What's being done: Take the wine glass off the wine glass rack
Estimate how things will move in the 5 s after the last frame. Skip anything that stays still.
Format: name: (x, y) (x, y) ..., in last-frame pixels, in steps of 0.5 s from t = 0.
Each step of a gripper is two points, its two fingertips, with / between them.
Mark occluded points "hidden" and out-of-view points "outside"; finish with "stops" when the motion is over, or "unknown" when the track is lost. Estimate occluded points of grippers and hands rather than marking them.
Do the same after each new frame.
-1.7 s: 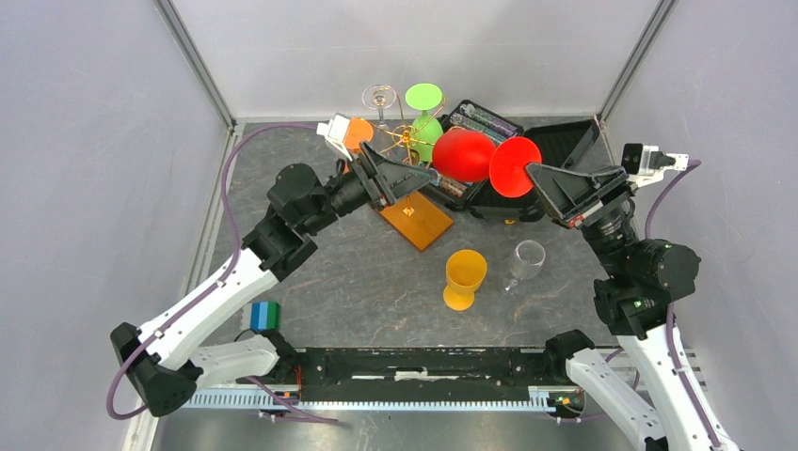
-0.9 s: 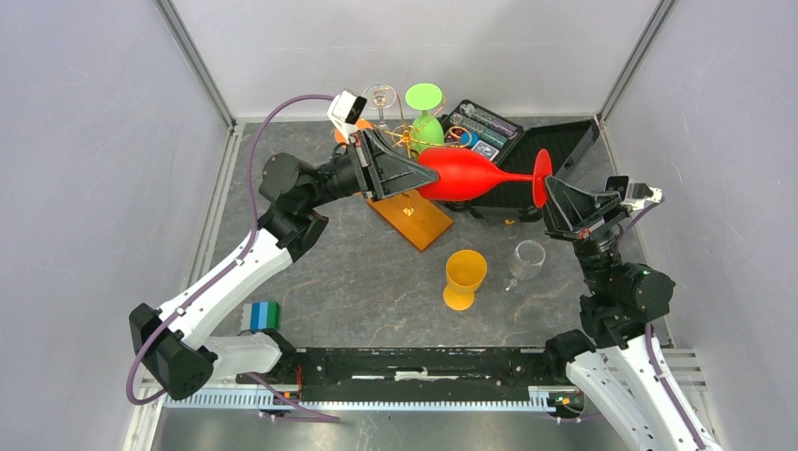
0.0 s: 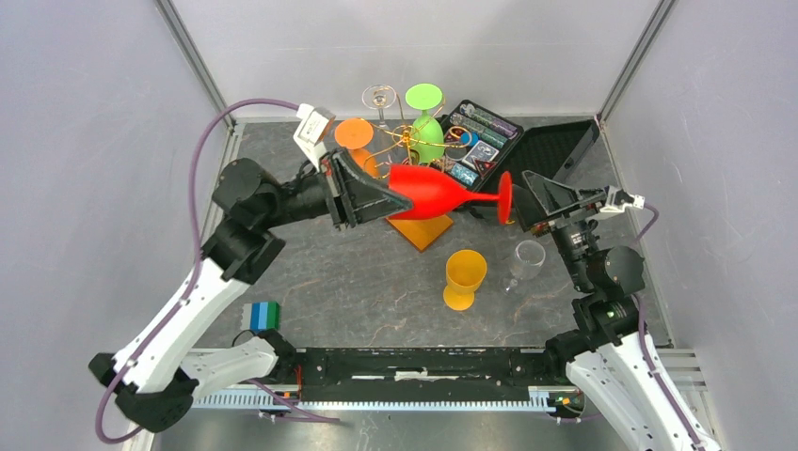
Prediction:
red wine glass: (443, 194) (394, 251) (392, 280) stops
robot's left gripper: (413, 201)/(413, 201) (375, 266)/(375, 266) (392, 287)/(392, 287) (401, 287)/(401, 287) (407, 290)/(407, 290) (406, 290)/(408, 292) (399, 272)/(417, 290) (355, 179)/(395, 194) (297, 134)/(327, 124) (324, 129)/(340, 120) (336, 138)/(345, 132)
robot's right gripper: (526, 171)/(514, 183) (583, 183)/(579, 197) (579, 185)/(577, 200) stops

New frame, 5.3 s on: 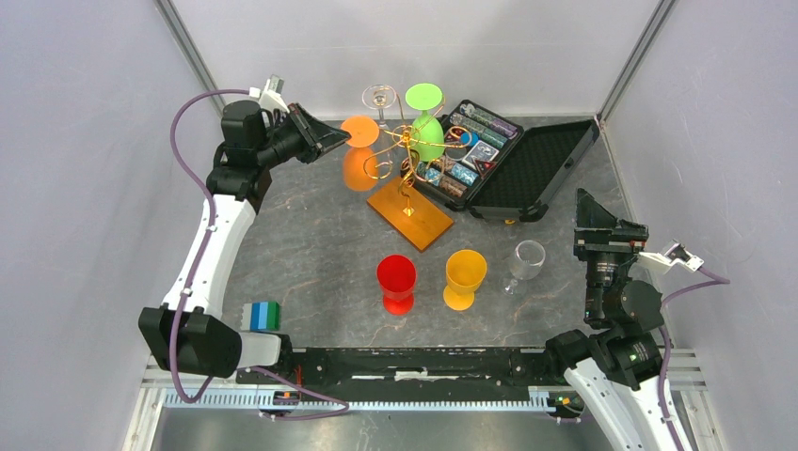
orange wine glass: (360, 157) (350, 145) (348, 137) (353, 140) (361, 154) (349, 168) (343, 171) (348, 170) (359, 172) (361, 162) (337, 174)
robot's left gripper: (347, 136)/(348, 135) (346, 129)/(346, 129) (339, 119)/(339, 119) (350, 118)/(350, 118) (349, 140)/(349, 140) (333, 164)/(333, 164) (304, 166)/(304, 166) (290, 168)/(290, 168) (289, 168)/(289, 168) (299, 167)/(273, 170) (270, 197)/(297, 218)
robot's right gripper: (579, 188)/(579, 206) (579, 188)/(579, 206) (580, 188)/(579, 206) (579, 188)/(578, 206) (562, 183)/(566, 199) (484, 181)/(494, 182) (396, 219)/(401, 204) (385, 199)/(383, 172) (396, 195)/(391, 184) (384, 185)/(384, 185) (334, 190)/(334, 190)

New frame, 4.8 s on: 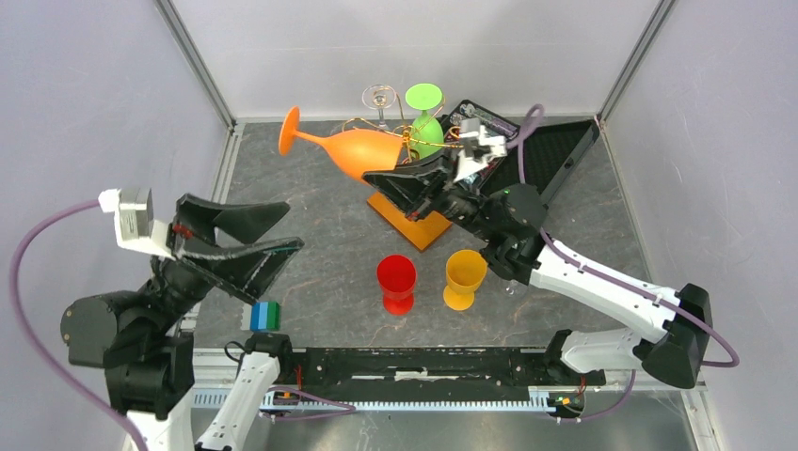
orange wine glass: (350, 150) (312, 218) hidden hidden (345, 290) stops
robot's left gripper: (288, 200)/(301, 229) (236, 193)/(273, 184) (189, 212)/(229, 189) (181, 216)/(222, 190) (190, 210)/(232, 187) (207, 205)/(248, 185) (270, 160)/(303, 147) (327, 98)/(350, 85) (358, 95)/(367, 85) (372, 97)/(375, 91) (376, 96)/(377, 95)
robot's right gripper: (364, 173)/(364, 173) (312, 244)/(312, 244) (342, 278)/(342, 278) (350, 294)/(350, 294) (344, 302)/(345, 292) (335, 297)/(341, 272) (390, 228)/(412, 209) (416, 211)/(442, 198) stops

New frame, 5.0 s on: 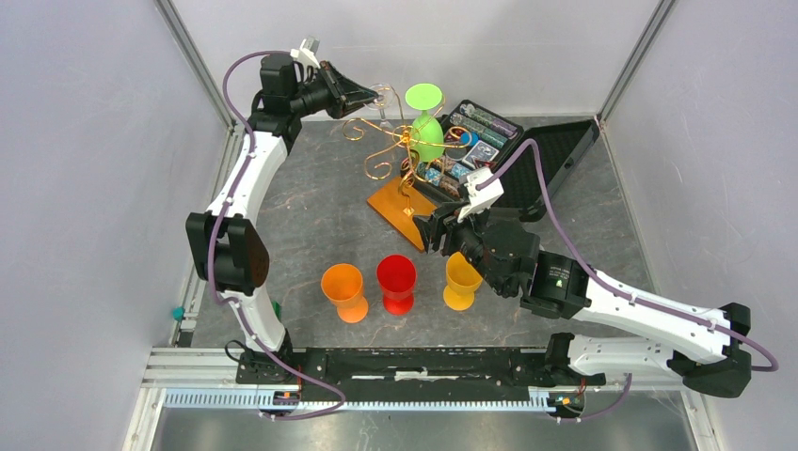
clear flute glass: (382, 121) (381, 121) (371, 118) (372, 108) (391, 104) (389, 113) (354, 113) (312, 126) (296, 177) (310, 191) (318, 200)
robot's left gripper: (376, 96)/(377, 95) (370, 98)/(373, 94) (370, 94)/(371, 93) (369, 85)/(369, 85) (382, 74)/(382, 74) (384, 93)/(384, 93) (359, 86)/(359, 86) (319, 98)/(319, 98) (285, 157)/(285, 157) (311, 186)/(311, 186) (313, 187)/(313, 187)
robot's right gripper: (416, 215)/(440, 204) (416, 214)/(439, 204) (415, 216)/(439, 205) (416, 216)/(439, 206) (418, 215)/(441, 205) (419, 217)/(446, 205) (415, 219)/(444, 206) (396, 221)/(426, 200) (347, 224)/(372, 187) (308, 212)/(326, 182) (314, 196)/(314, 196)

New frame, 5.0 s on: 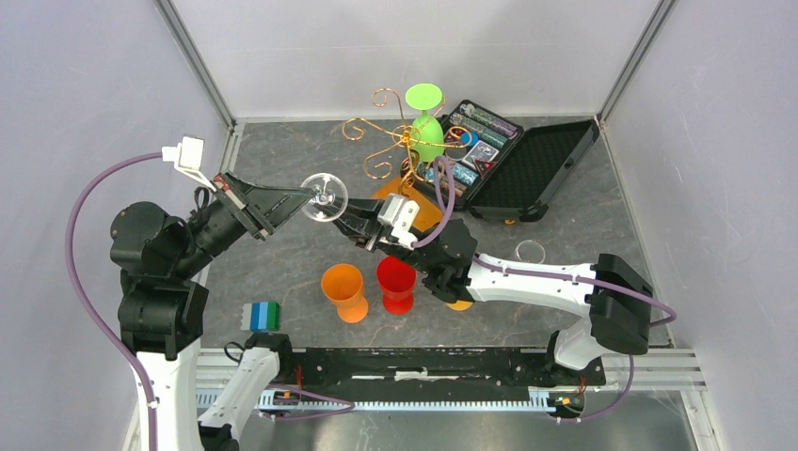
clear flute glass: (317, 201) (350, 193) (374, 185) (376, 182) (378, 181) (387, 169) (385, 169) (383, 168) (380, 164) (372, 150) (342, 129)
robot's left gripper: (313, 188)/(313, 188) (305, 185)/(317, 183) (308, 186)/(322, 181) (320, 182)/(327, 178) (322, 184)/(328, 178) (331, 190)/(335, 182) (334, 177)/(334, 174) (338, 173)/(335, 170) (339, 171)/(339, 171) (332, 158)/(332, 158) (311, 131)/(311, 131)
robot's right gripper: (314, 196)/(314, 195) (345, 180)/(345, 180) (413, 158)/(413, 158) (421, 156)/(421, 156) (419, 155)/(419, 155) (424, 146)/(424, 146) (425, 146)/(425, 146) (426, 144)/(426, 144) (426, 144)/(426, 144) (425, 148)/(428, 148) (437, 160)/(437, 158)

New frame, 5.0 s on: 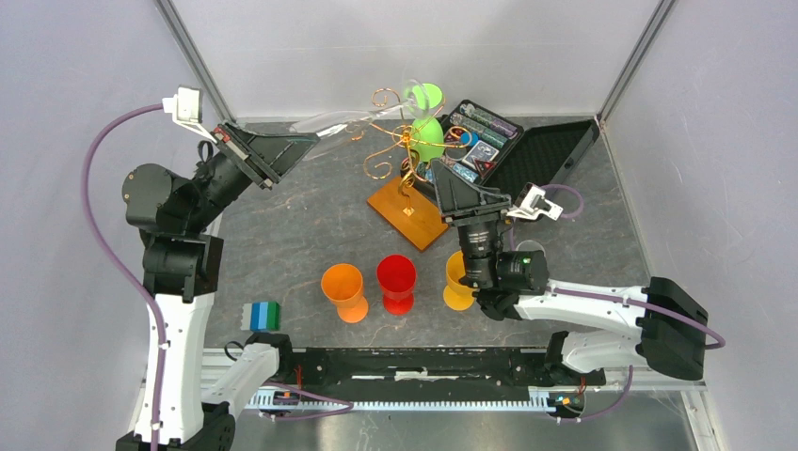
clear flute glass: (349, 126) (271, 156) (276, 218) (299, 236) (322, 246) stops
robot's left gripper: (315, 133)/(315, 133) (258, 157)/(258, 157) (271, 214)/(271, 214) (294, 237)/(294, 237) (327, 245)/(327, 245) (330, 237)/(338, 238) (313, 211)/(348, 216) (297, 175)/(337, 178) (304, 182)/(343, 186) stops
robot's right gripper: (435, 159)/(435, 157) (464, 171)/(464, 166) (472, 183)/(477, 182) (478, 187)/(484, 188) (484, 189)/(490, 191) (476, 186)/(490, 189) (453, 121)/(490, 119) (448, 76)/(461, 80) (437, 87)/(448, 95) (432, 93)/(441, 100) (430, 88)/(436, 94)

